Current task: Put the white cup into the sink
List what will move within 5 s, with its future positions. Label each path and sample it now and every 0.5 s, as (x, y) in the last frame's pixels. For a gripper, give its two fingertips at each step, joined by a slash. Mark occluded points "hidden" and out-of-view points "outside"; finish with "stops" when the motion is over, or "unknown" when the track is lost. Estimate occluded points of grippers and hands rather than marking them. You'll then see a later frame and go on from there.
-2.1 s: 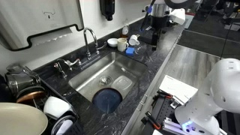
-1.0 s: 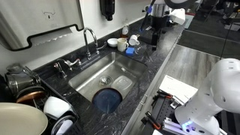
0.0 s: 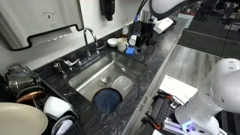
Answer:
gripper: (146, 45)/(139, 51) (138, 42)/(130, 46) (133, 41)/(126, 44) (131, 42)/(125, 45) (129, 43)/(123, 46) (131, 43)/(125, 46) (130, 45)/(124, 48) (130, 46)/(124, 49) (130, 46)/(124, 49) (130, 47)/(124, 49) (127, 46)/(121, 49)

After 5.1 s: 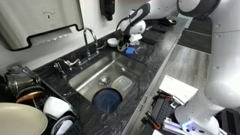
off-white mug: (122, 45) (122, 45) (121, 45) (123, 42) (123, 45) (122, 51) (119, 58) (115, 62) (115, 67) stops
gripper: (126, 46)/(121, 49) (126, 48)/(123, 49) (125, 48)/(124, 49) (128, 46)/(127, 46) (130, 46)/(130, 47) (127, 54)/(127, 55) (124, 60)/(124, 62) (120, 65)/(120, 66) (120, 70)/(120, 71) (119, 71)/(119, 72) (123, 69)/(122, 71)

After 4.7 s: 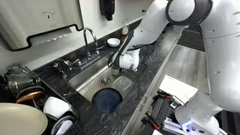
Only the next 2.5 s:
gripper: (121, 71)/(120, 72) (125, 68)/(124, 72) (124, 64)/(123, 72) (124, 62)/(122, 69) (126, 59)/(123, 65) (129, 53)/(128, 59)

